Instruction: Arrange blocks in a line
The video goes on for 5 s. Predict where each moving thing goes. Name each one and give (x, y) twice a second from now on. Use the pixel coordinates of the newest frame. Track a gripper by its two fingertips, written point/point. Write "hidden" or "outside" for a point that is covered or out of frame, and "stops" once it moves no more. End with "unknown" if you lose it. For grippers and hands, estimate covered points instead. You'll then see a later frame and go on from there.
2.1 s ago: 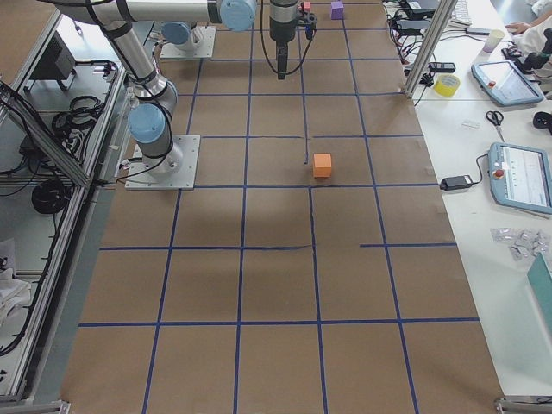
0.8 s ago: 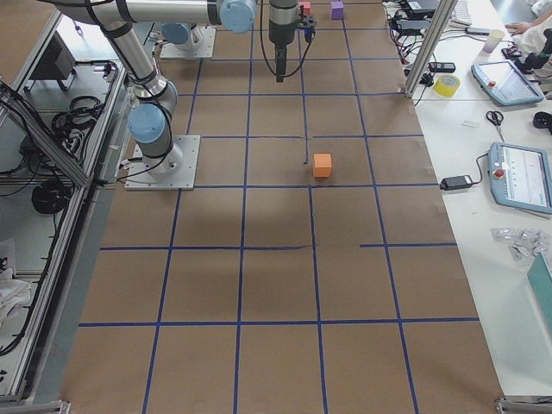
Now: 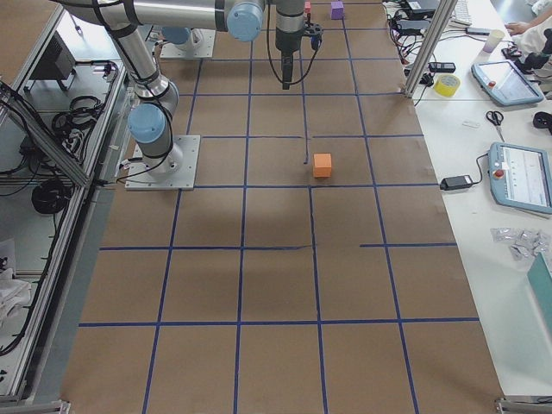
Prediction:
orange block: (322, 166) (322, 166) (322, 166) (322, 166) (322, 166) (322, 166) (323, 164) (325, 158) (324, 130) (323, 102) (322, 82)
robot's right gripper: (286, 72)/(286, 89) (293, 80)/(293, 97) (313, 104)/(315, 122) (329, 130)/(333, 148) (330, 146)/(333, 164) (327, 152)/(329, 169) (324, 156)/(326, 173) (326, 156)/(327, 168) (333, 114)/(333, 125) (329, 82)/(329, 92) (322, 78)/(322, 87)

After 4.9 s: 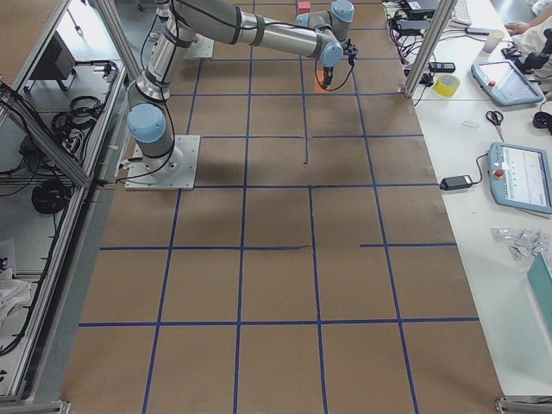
robot's left gripper: outside outside outside outside outside (314, 18)/(316, 30) (331, 32)/(331, 45) (338, 53)/(339, 65) (328, 65)/(327, 77) (322, 69)/(321, 82) (320, 72)/(319, 84)
robot's right gripper: (324, 78)/(324, 88) (320, 78)/(320, 87) (323, 74)/(323, 86) (325, 59)/(325, 73) (325, 51)/(325, 67) (309, 46)/(310, 62) (293, 48)/(295, 64) (288, 56)/(290, 71) (286, 61)/(287, 77) (286, 64)/(286, 81) (287, 67)/(287, 84)

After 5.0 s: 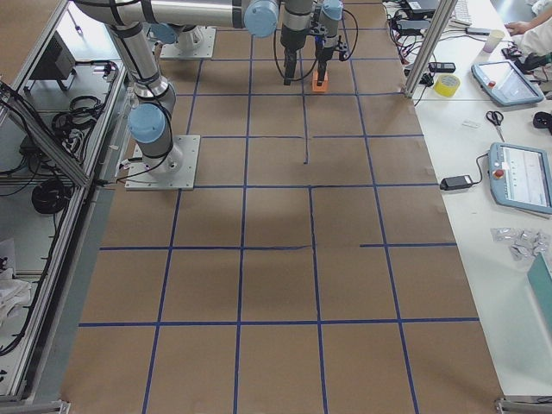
orange block: (320, 81) (320, 81) (320, 81) (323, 76) (328, 50) (332, 17) (329, 6) (324, 6) (320, 9) stops
robot's left gripper: (320, 72)/(319, 84) (321, 73)/(321, 85) (320, 78)/(320, 85) (323, 73)/(323, 80) (334, 44)/(335, 52) (334, 13)/(336, 19) outside/(330, 5) (323, 0)/(324, 6) (320, 4)/(320, 9) (318, 7)/(318, 13) (318, 8)/(319, 14)
robot's right gripper: (287, 67)/(287, 84) (287, 69)/(287, 86) (289, 68)/(289, 84) (289, 67)/(289, 84) (294, 64)/(294, 81) stops

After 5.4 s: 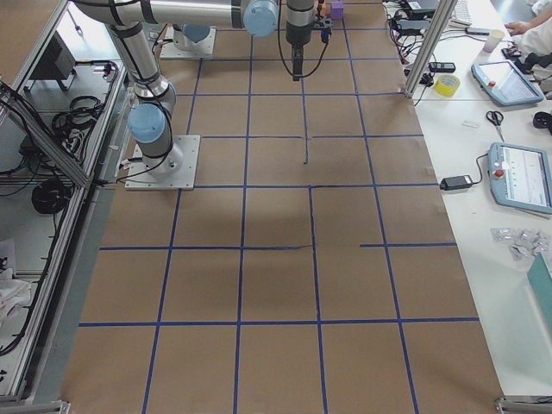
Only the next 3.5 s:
robot's left gripper: (318, 1)/(319, 10) outside outside outside outside outside stops

